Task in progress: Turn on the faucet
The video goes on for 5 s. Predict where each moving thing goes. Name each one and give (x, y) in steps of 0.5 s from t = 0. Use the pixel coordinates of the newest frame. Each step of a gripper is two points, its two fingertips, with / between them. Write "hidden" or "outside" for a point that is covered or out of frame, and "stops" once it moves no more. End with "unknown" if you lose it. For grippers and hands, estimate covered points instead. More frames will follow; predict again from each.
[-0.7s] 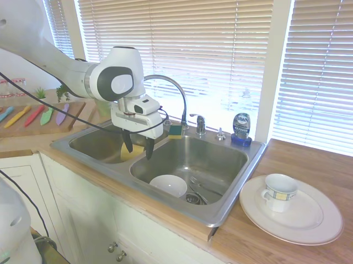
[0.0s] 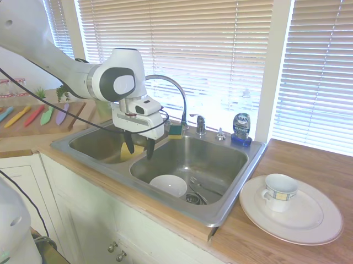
gripper: (150, 160)/(134, 153) (148, 159)/(138, 155) (146, 158)/(141, 156) (155, 148)/(155, 147) (175, 133)/(175, 133) (185, 122)/(185, 122) (187, 119)/(187, 119) (192, 116)/(192, 116) (198, 109)/(198, 109) (198, 107)/(198, 107) (186, 128)/(186, 128)

